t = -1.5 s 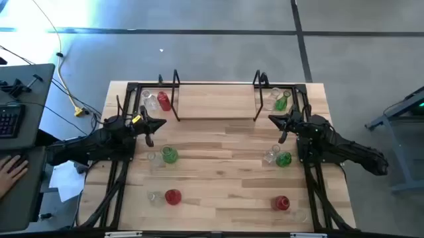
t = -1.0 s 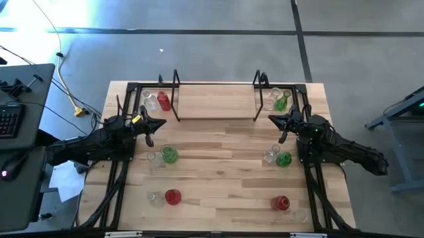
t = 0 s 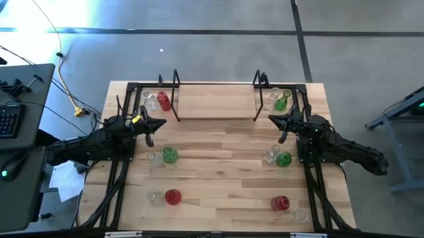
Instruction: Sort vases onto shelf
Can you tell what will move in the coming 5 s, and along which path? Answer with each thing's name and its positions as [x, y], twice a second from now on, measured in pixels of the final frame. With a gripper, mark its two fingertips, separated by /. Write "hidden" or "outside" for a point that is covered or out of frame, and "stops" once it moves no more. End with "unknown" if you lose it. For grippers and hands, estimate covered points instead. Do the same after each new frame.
robot's right gripper: [268, 116]/[268, 116] [268, 116]/[268, 116] [268, 116]/[268, 116] [275, 109]/[275, 109] [269, 106]/[270, 105] [281, 94]/[286, 92] [282, 98]/[292, 98] [284, 99]/[294, 99] [281, 98]/[291, 98] [283, 95]/[293, 96] [282, 94]/[290, 94]

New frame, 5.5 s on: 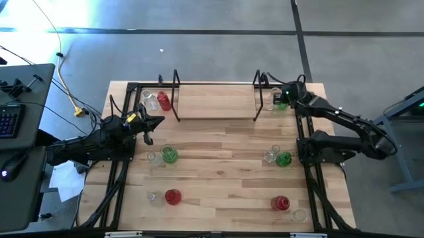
slender green glass vase: [284, 100] [291, 90] [262, 74] [242, 73] [237, 83] [240, 83] [243, 84] stops
robot's right gripper: [286, 93]/[292, 93] [292, 78]/[298, 78] [252, 63]/[257, 60] [234, 70]/[239, 67] [236, 77]/[241, 75] [240, 78]/[245, 77] [241, 78]/[246, 77] [240, 80]/[247, 78] [240, 79]/[248, 77] [240, 72]/[248, 69] [225, 97]/[225, 97]

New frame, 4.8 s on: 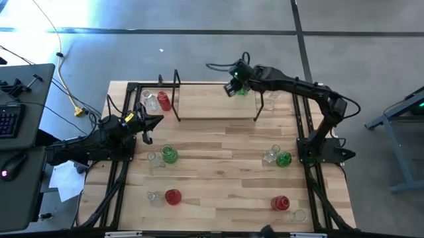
wide green glass vase: [169, 155] [169, 155] [169, 155] [169, 155] [169, 155] [168, 155] [172, 148] [183, 135] [197, 125] [213, 121] [218, 119]
robot's right gripper: [233, 83]/[237, 81] [206, 125]/[206, 124] [186, 149]/[187, 144] [168, 157]/[169, 144] [165, 159]/[166, 147] [164, 157]/[165, 150] [163, 152]/[164, 144] [172, 140]/[174, 131] [192, 126]/[196, 118] [205, 114]/[208, 110] [206, 115]/[209, 111]

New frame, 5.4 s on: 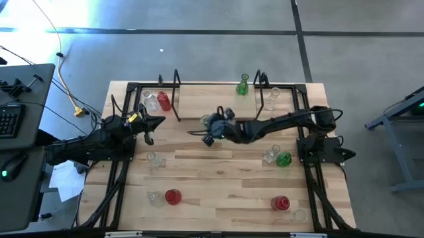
wide green glass vase: [213, 124] [238, 107] [240, 104] [241, 102] [240, 101] [238, 101] stops
robot's right gripper: [207, 120]/[211, 116] [235, 102]/[240, 101] [239, 94]/[245, 93] [238, 94]/[246, 93] [236, 96]/[245, 94] [233, 93]/[242, 92] [228, 97]/[236, 94] [227, 96]/[236, 93] [227, 96]/[237, 92] [226, 89]/[236, 83] [220, 110]/[223, 108]

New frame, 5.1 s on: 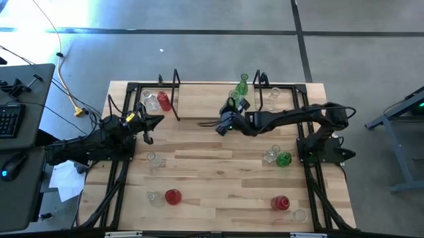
wide green glass vase: [235, 101] [238, 100] [241, 98] [241, 98] [241, 98] [242, 97] stops
robot's right gripper: [224, 109]/[224, 109] [230, 104]/[231, 103] [233, 103]/[234, 102] [229, 105]/[230, 105] [229, 104]/[230, 103] [231, 102]/[232, 101] [234, 100]/[235, 100] [235, 101]/[236, 100] [238, 103]/[239, 102] [237, 101]/[238, 100] [240, 106]/[241, 105]

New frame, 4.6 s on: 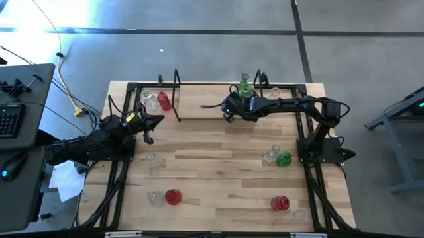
round green glass vase: [284, 159] [284, 159] [284, 159] [284, 159] [284, 159] hidden [284, 159] [284, 159] [284, 159] [282, 162] [262, 163]
robot's right gripper: [236, 103]/[237, 102] [241, 104]/[241, 103] [242, 101]/[243, 101] [241, 100]/[242, 99] [232, 136]/[233, 135] [263, 176]/[263, 176] [286, 164]/[289, 163] [283, 157]/[293, 156] [285, 155]/[289, 154] [282, 165]/[286, 164] [259, 153]/[262, 151]

